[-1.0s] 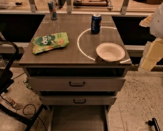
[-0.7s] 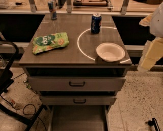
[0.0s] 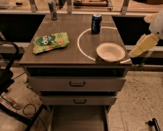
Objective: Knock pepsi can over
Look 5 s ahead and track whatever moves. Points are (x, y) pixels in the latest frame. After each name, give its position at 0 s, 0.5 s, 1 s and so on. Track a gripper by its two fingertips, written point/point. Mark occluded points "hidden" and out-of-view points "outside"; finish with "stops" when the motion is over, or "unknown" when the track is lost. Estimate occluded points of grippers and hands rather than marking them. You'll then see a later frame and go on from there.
robot gripper with yellow fingers: (130, 55)/(132, 51) (126, 48)/(130, 45) (123, 40)/(127, 37) (120, 36)/(124, 32) (115, 30)/(120, 27) (109, 22)/(113, 20) (102, 18)/(107, 16) (97, 20)/(102, 17) (94, 22)/(99, 19) (91, 24)/(95, 20) (90, 23)/(95, 19)

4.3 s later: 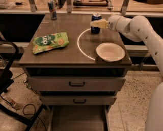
blue pepsi can: (96, 24) (95, 24) (94, 24) (94, 24) (93, 24) (94, 22) (100, 16) (102, 14) (101, 17) (100, 23) (100, 31)
robot gripper with yellow fingers: (91, 24)/(95, 20) (90, 23)/(95, 19) (90, 22)/(94, 18) (89, 21)/(94, 17) (89, 21)/(93, 17) (89, 19)/(94, 15) (94, 15)/(98, 9) (95, 16)/(99, 10) (95, 19)/(98, 13) (94, 26)/(96, 19) (93, 35)/(95, 27)

